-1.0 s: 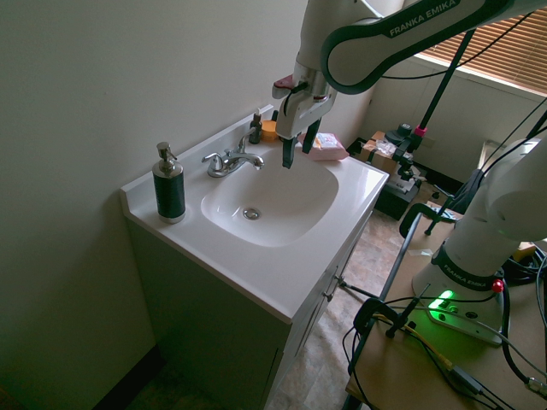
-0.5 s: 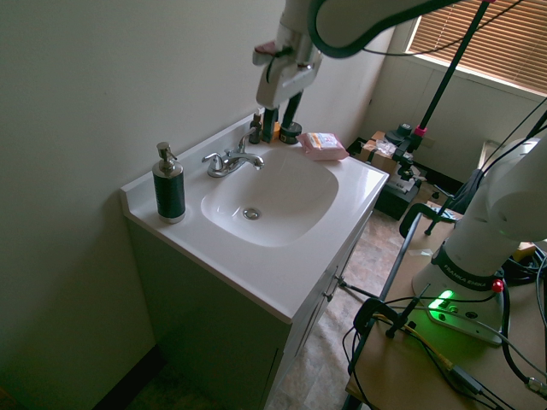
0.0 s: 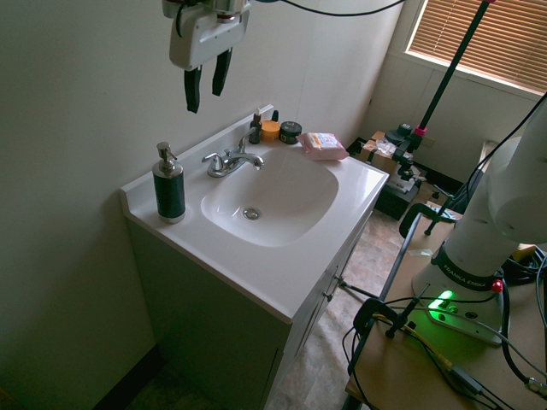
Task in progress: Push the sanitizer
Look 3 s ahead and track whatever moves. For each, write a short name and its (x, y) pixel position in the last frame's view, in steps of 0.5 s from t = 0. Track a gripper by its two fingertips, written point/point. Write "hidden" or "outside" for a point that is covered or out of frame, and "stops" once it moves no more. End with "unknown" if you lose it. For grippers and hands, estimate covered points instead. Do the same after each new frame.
robot gripper: (193, 112)/(216, 95) (177, 118)/(195, 104) (167, 128)/(178, 120) (163, 137)/(168, 135) (164, 148)/(168, 145) (163, 145)/(167, 143) (205, 120)/(209, 118)

